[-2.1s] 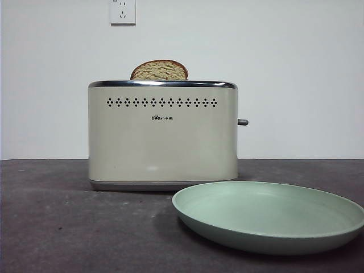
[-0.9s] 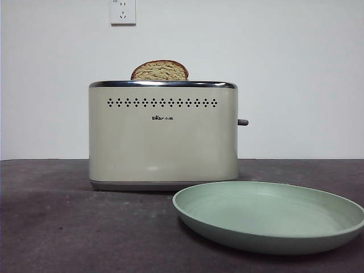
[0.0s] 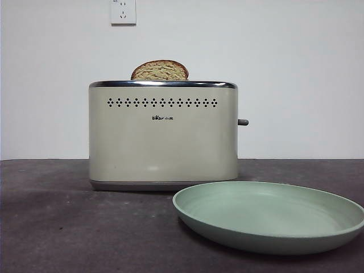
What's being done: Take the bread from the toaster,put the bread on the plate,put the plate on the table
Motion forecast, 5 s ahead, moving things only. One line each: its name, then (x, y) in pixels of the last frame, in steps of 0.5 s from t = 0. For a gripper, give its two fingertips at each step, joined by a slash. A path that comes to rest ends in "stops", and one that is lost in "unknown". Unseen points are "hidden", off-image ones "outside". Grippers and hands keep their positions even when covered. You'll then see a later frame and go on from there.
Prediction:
slice of bread: (160, 101) (160, 101) (160, 101) (160, 101) (160, 101) (161, 100) (157, 39) hidden hidden (52, 16) (55, 42)
left gripper: outside (64, 0)/(51, 6) (119, 12)/(103, 24) (156, 44)/(136, 59) (164, 68)/(145, 75) (160, 72)/(156, 71) (153, 7)/(149, 6) outside outside outside outside
right gripper: outside outside outside outside outside outside outside (349, 72)/(363, 85) (319, 146)/(350, 158) (317, 182)/(340, 191) (313, 202)/(325, 204)

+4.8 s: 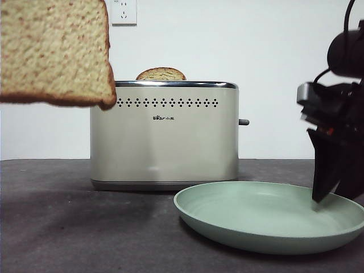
slice of bread: (53, 45) (59, 35) (99, 4) (123, 57) (147, 116) (159, 145) (157, 177) (180, 213) (176, 217) stops
pale green plate: (269, 216) (257, 215) (214, 171) (162, 149) (156, 151) (155, 152) (153, 180) (179, 217) (177, 221) stops
left gripper: outside outside outside outside (155, 85)/(127, 114) (155, 66)/(131, 91) outside outside outside outside outside
right gripper: (316, 201)/(330, 204) (308, 201)/(314, 203) (269, 146)/(276, 149) (233, 128)/(240, 131) (229, 128)/(235, 131) (228, 129)/(234, 131) (224, 151)/(231, 154) (241, 199)/(249, 201) (239, 204)/(266, 210) (259, 24)/(278, 43) outside

